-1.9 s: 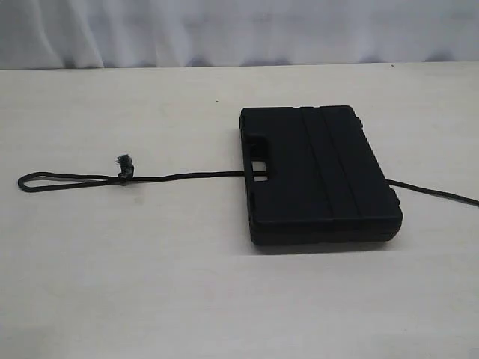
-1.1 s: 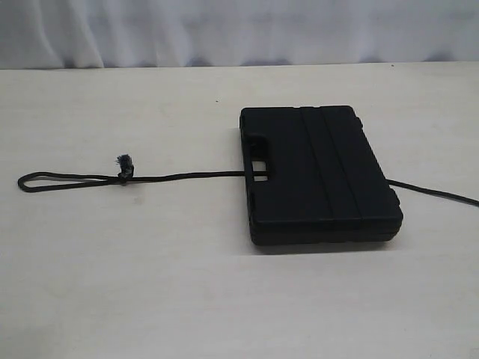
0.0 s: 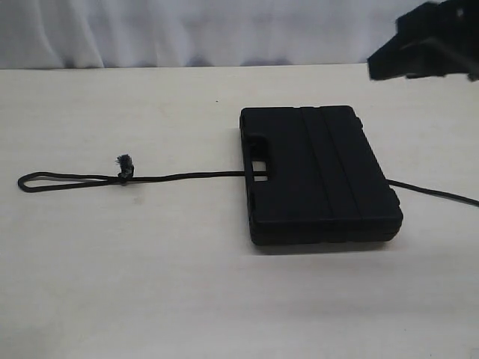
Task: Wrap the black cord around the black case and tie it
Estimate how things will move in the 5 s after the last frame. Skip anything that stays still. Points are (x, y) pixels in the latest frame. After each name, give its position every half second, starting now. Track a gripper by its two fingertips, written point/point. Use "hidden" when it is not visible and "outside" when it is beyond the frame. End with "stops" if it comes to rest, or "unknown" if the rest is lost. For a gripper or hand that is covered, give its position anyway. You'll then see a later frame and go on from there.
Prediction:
black plastic case: (319, 176) (319, 176) (319, 176) (319, 176) (319, 176) (319, 176) (325, 156) (333, 135) (359, 122) (379, 117) (379, 117)
robot's right gripper: (362, 76)/(397, 77) (243, 132)/(277, 120) (217, 167)/(247, 149) (230, 172)/(258, 156) (229, 181)/(259, 171) (242, 186)/(256, 181) (236, 160)/(248, 156) (300, 90)/(317, 87) (351, 72)/(367, 74) (382, 74)/(399, 73) (381, 75)/(401, 73)

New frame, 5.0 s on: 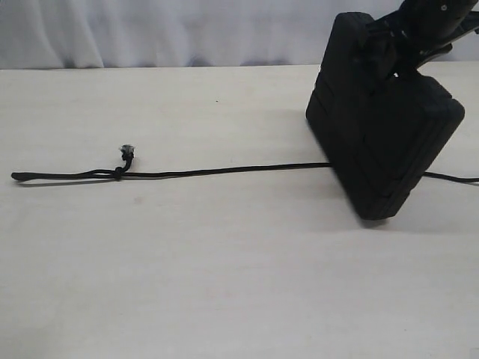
robot's left gripper: outside outside outside outside outside outside outside outside outside (57, 159)/(57, 159) (127, 155)/(130, 190)
robot's right gripper: (381, 75)/(401, 73) (380, 69)/(402, 67) (380, 65)/(399, 63) stops

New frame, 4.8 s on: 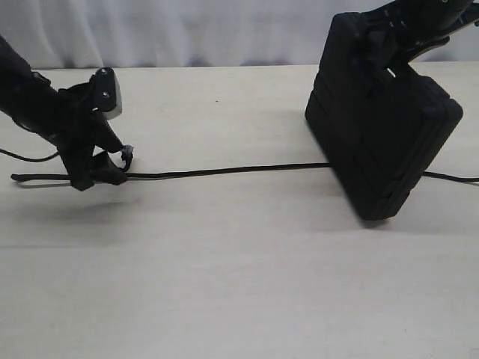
black cord with loop: (208, 172) (208, 173) (214, 172) (247, 176) (277, 181) (277, 178) (277, 178) (289, 169) (309, 152) (318, 121) (320, 123)
robot's left gripper: (121, 151)/(124, 182) (113, 160)/(109, 196) (117, 183)/(117, 186) (178, 158)/(181, 157) (225, 181)/(244, 168) (182, 178)/(184, 201) (218, 140)/(201, 172) (226, 179)/(217, 188) (230, 150)/(231, 156) (255, 70)/(260, 75) (236, 91)/(239, 97)

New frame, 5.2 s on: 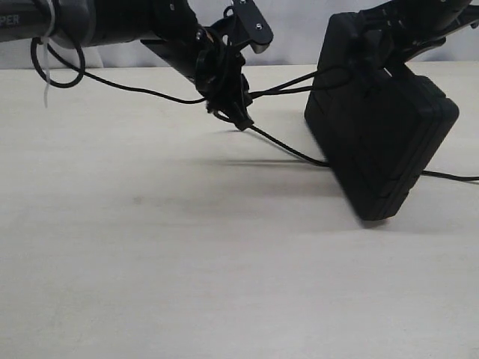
black cord with loop: (325, 125) (332, 125) (341, 124) (356, 123) (370, 122) (369, 121) (367, 122) (367, 122) (369, 125) (372, 127) (371, 129)
robot's left gripper: (246, 98)/(249, 104) (260, 104)/(265, 110) (287, 97)/(291, 102) (330, 80)/(335, 86) (367, 72)/(371, 80) (361, 49)/(378, 88) (314, 80)/(322, 109) (333, 80)/(334, 81) (340, 87)/(341, 88) (365, 85)/(366, 87) (325, 77)/(336, 106)
robot's right gripper: (374, 66)/(391, 65) (369, 67)/(385, 66) (360, 66)/(376, 66) (359, 65)/(375, 66) (363, 69)/(378, 69) (361, 69)/(376, 69) (359, 68)/(375, 69) (357, 68)/(372, 68) (358, 68)/(373, 69) (360, 69)/(376, 69) (356, 69)/(371, 69)

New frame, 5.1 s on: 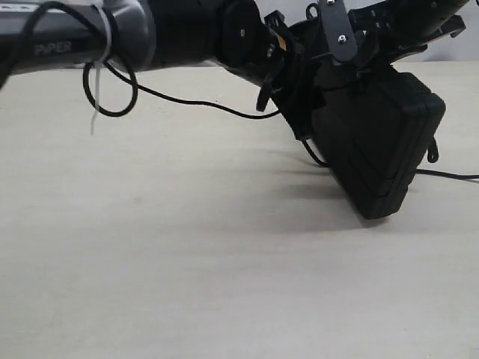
black plastic case: (369, 117) (360, 117) (311, 142) (275, 178) stops
black cord with loop: (370, 129) (364, 131) (338, 149) (318, 186) (318, 183) (315, 165) (314, 163) (314, 162) (314, 161) (314, 155) (314, 152)
robot's left gripper: (315, 75)/(323, 106) (233, 58)/(247, 84) (210, 59)/(225, 82) (257, 179)/(256, 201) (267, 182)/(264, 207) (273, 163)/(274, 164) (273, 160)/(273, 161) (273, 160)/(273, 161) (273, 160)/(273, 161) (272, 152)/(272, 153) (278, 148)/(279, 149)
robot's right gripper: (355, 69)/(370, 69) (332, 77)/(355, 80) (276, 93)/(299, 93) (346, 91)/(370, 94) (382, 114)/(407, 118) (410, 154)/(436, 157) outside (472, 169)/outside (474, 153)/(476, 155) (410, 129)/(411, 130) (413, 133)/(424, 137)

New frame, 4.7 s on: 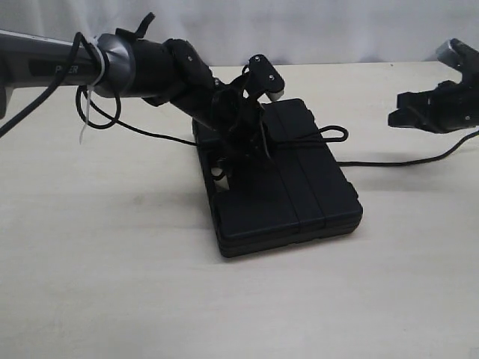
black cord with loop: (314, 152) (314, 151) (314, 151) (314, 151) (308, 152) (298, 141) (298, 136) (300, 143) (297, 149) stops
robot's left gripper: (275, 149)/(275, 150) (278, 148)/(279, 149) (278, 148)/(279, 149) (277, 147)/(278, 148) (277, 147)/(278, 148) (270, 127)/(271, 128) (288, 126)/(288, 127) (278, 129)/(278, 130) (275, 150)/(275, 151) (268, 157)/(268, 158) (275, 146)/(278, 170)
robot's right gripper: (385, 123)/(386, 123) (416, 135)/(443, 147) (470, 148)/outside (446, 143)/(468, 158) (404, 140)/(406, 142) (320, 142)/(321, 141) (320, 145)/(321, 144) (323, 155)/(323, 154) (322, 147)/(322, 146) (319, 138)/(320, 136) (319, 138)/(320, 136)

